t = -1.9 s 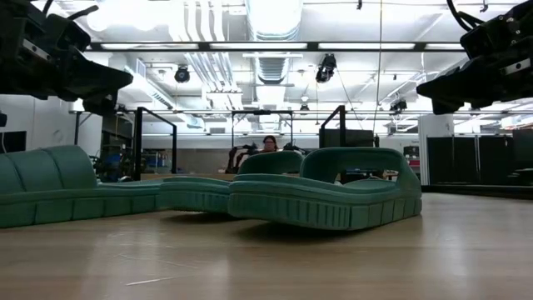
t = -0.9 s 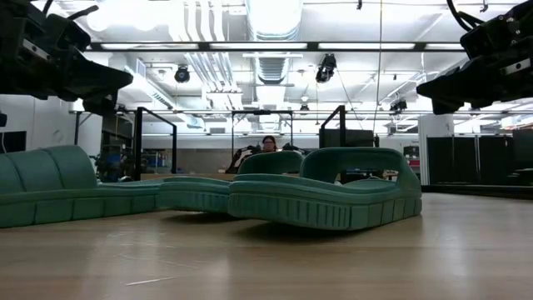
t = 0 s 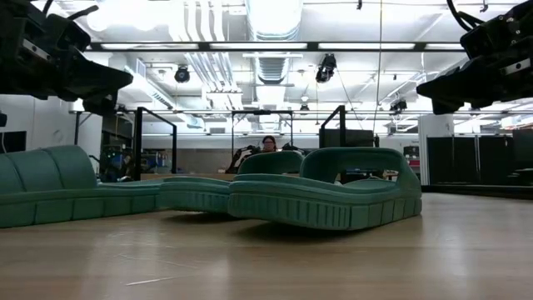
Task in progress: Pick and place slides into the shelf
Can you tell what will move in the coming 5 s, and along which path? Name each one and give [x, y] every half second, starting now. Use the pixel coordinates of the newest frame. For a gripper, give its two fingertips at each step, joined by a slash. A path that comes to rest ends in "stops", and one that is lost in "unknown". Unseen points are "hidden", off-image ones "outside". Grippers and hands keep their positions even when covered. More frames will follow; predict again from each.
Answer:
robot's left gripper: [127, 81]/[127, 81] [127, 81]/[127, 81] [127, 81]/[127, 81] [129, 55]/[129, 55] [136, 12]/[129, 1] [145, 8]/outside [144, 24]/outside [136, 12]/outside [131, 4]/outside stops
robot's right gripper: [417, 90]/[417, 90] [417, 90]/[417, 90] [417, 90]/[417, 90] [415, 60]/[415, 60] outside outside outside outside outside outside [350, 71]/[351, 70]

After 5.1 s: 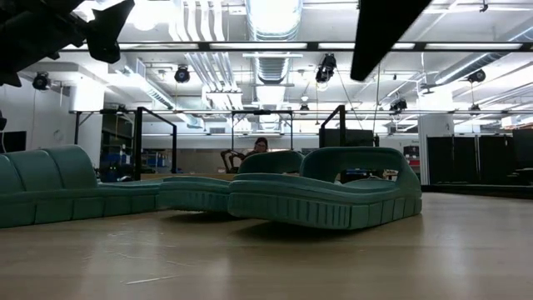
green slide sandal: [328, 193] [328, 193] [331, 192] [337, 187] [342, 178] [351, 168] [358, 122] [337, 63] [298, 34] [300, 22] [285, 17]
robot's right gripper: [355, 82]/[356, 79] [363, 131]/[362, 116] [376, 168]/[374, 147] [369, 179]/[370, 157] [369, 171]/[370, 164] [369, 163]/[369, 162] [367, 125]/[367, 125] [337, 78]/[337, 78] [303, 38]/[303, 37] [309, 21]/[309, 20] [296, 17]/[296, 17]

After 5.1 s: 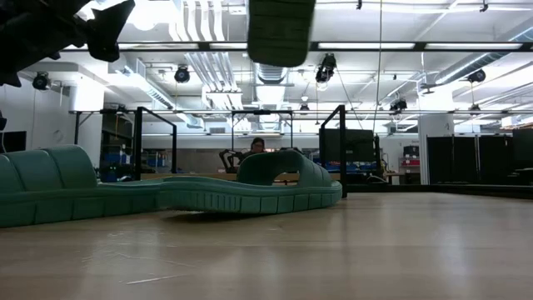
green slide sandal: [281, 17] [282, 43] [285, 77] [288, 111] [292, 120] [292, 130] [292, 140] [293, 142] [296, 151] [298, 159] [298, 160]
robot's right gripper: [284, 17]/[285, 17] [286, 50]/[286, 50] [285, 80]/[285, 79] [290, 106]/[290, 105] [293, 115]/[293, 114] [289, 128]/[289, 128] [292, 130]/[292, 129] [293, 134]/[293, 134] [296, 138]/[296, 134] [297, 140]/[298, 135] [289, 140]/[289, 135]

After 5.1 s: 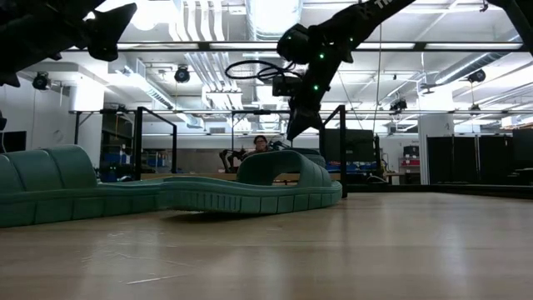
green slide sandal: [298, 160] [298, 160] [298, 160] [298, 160] [298, 160] [298, 160] [298, 160] [299, 160] [304, 159] [309, 159] [311, 160]
robot's right gripper: [287, 138]/[286, 133] [281, 129]/[281, 122] [275, 116]/[275, 109] [270, 116]/[270, 111] [281, 138]/[279, 133] [283, 151]/[281, 146] [289, 153]/[288, 148] [290, 153]/[290, 153] [295, 151]/[295, 151] [298, 151]/[298, 151] [301, 152]/[300, 150]

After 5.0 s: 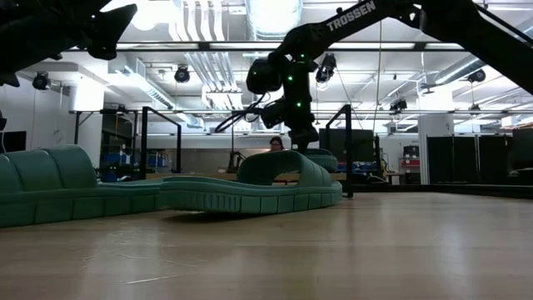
robot's right gripper: [301, 152]/[300, 150] [303, 146]/[302, 139] [287, 105]/[289, 101] [274, 53]/[278, 53] [272, 33]/[279, 37] [280, 25]/[287, 31] [286, 77]/[296, 82] [274, 109]/[286, 110] [264, 136]/[274, 129] [270, 162]/[276, 150] [274, 162]/[279, 148]

